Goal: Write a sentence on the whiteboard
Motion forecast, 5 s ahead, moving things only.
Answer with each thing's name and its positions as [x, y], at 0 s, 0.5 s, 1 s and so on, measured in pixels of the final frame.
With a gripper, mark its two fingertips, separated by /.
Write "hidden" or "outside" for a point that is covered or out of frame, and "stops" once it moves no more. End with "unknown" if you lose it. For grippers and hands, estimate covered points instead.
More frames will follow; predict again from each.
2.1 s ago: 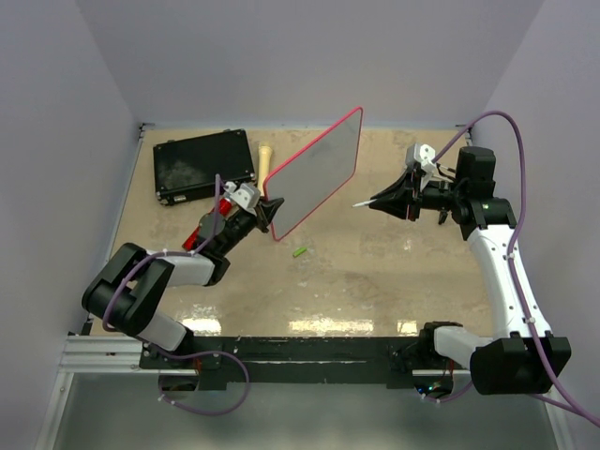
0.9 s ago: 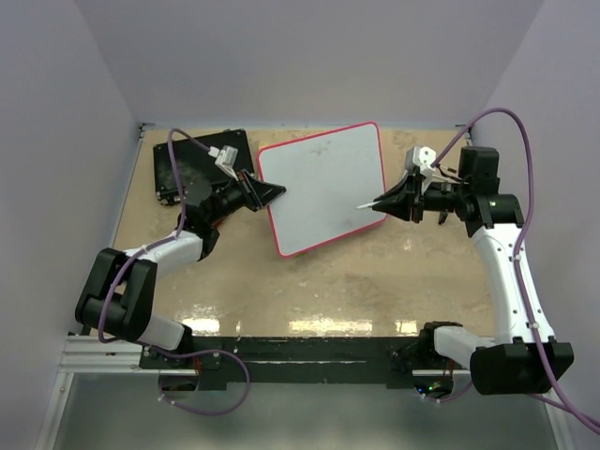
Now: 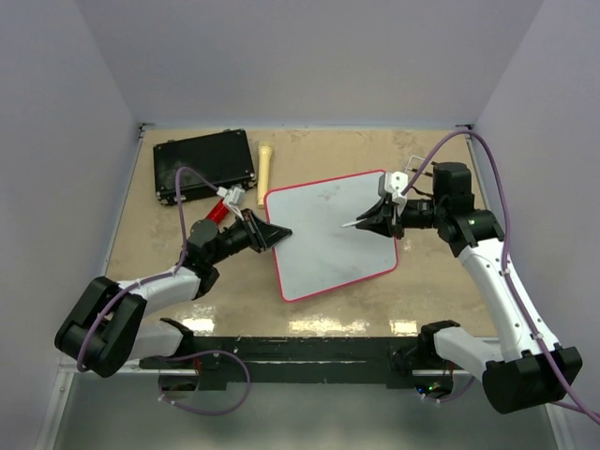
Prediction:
white marker pen: [361, 221] [359, 224] [345, 230] [338, 232] [333, 232] [326, 228] [318, 220] [310, 211] [307, 206] stops
robot's right gripper: [357, 223]/[357, 219] [356, 226]/[356, 222] [337, 235]/[337, 231] [337, 229]/[338, 225] [331, 231]/[331, 227] [323, 229]/[323, 225] [306, 222]/[307, 218] [300, 210]/[301, 207] [298, 210]/[299, 206] [300, 207]/[301, 204] [304, 204]/[306, 201]

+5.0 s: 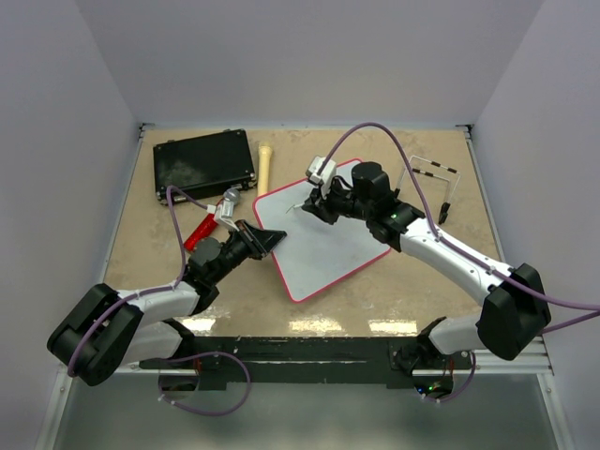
white marker pen: [310, 203] [309, 205] [309, 209] [311, 218] [317, 221] [325, 214] [322, 217] [320, 218] [318, 218] stops
robot's right gripper: [304, 205]/[305, 202] [301, 208]/[303, 205] [302, 211]/[303, 208] [304, 222]/[305, 218] [312, 220]/[313, 217] [318, 216]/[319, 212] [316, 218]/[317, 215] [311, 222]/[312, 218] stops

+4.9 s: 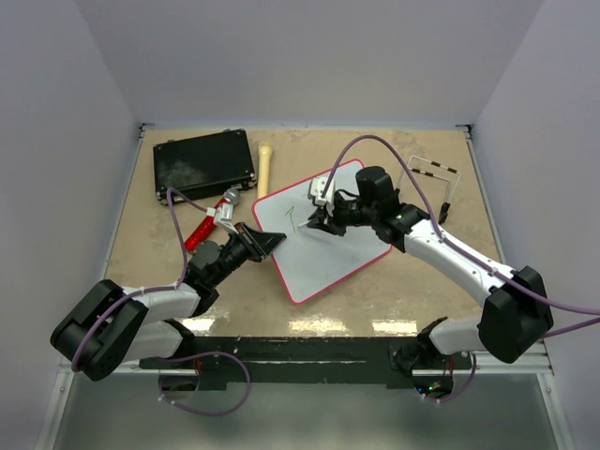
white marker pen: [316, 219] [312, 219] [314, 213] [316, 218] [314, 220] [317, 213] [324, 202] [322, 202] [322, 206] [323, 209] [321, 211]
robot's right gripper: [308, 223]/[309, 220] [305, 222]/[306, 219] [307, 214]/[308, 211] [309, 219]/[310, 215] [307, 225]/[308, 221] [310, 217]/[311, 214] [315, 201]/[317, 198] [314, 203]/[315, 200] [316, 212]/[318, 209] stops

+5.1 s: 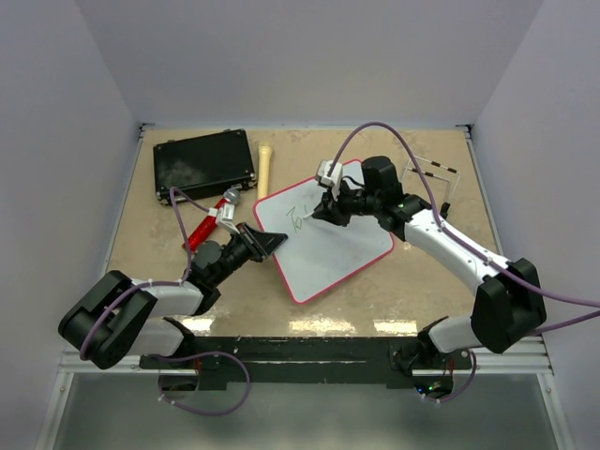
white marker pen: [321, 211] [322, 218] [324, 216] [324, 211] [329, 214] [335, 207] [337, 204] [335, 204] stops
robot's right gripper: [313, 214]/[314, 211] [314, 221]/[315, 218] [317, 217]/[318, 214] [317, 214]/[319, 211] [321, 218]/[322, 215] [331, 204]/[332, 201] [328, 206]/[330, 203] [327, 206]/[328, 202] stops

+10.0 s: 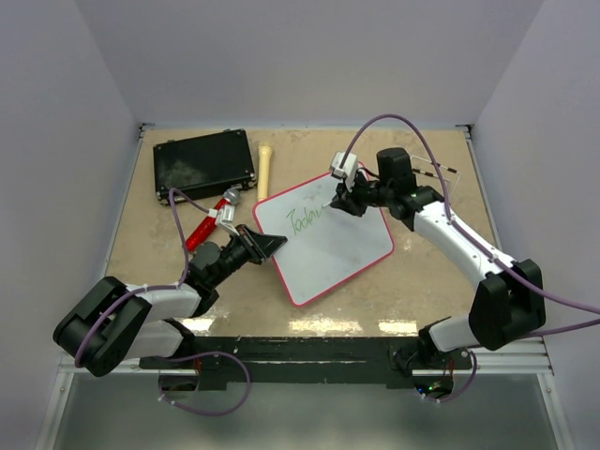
white marker pen: [338, 202] [342, 218] [338, 212] [351, 196] [353, 193] [352, 192] [344, 195] [346, 192] [348, 193] stops
robot's right gripper: [332, 203]/[333, 200] [333, 228]/[333, 225] [330, 212]/[331, 208] [348, 195]/[350, 192] [346, 196]/[347, 193] [344, 195]/[346, 192] [337, 197]/[339, 194] [339, 194]/[340, 191] [340, 199]/[341, 196] stops

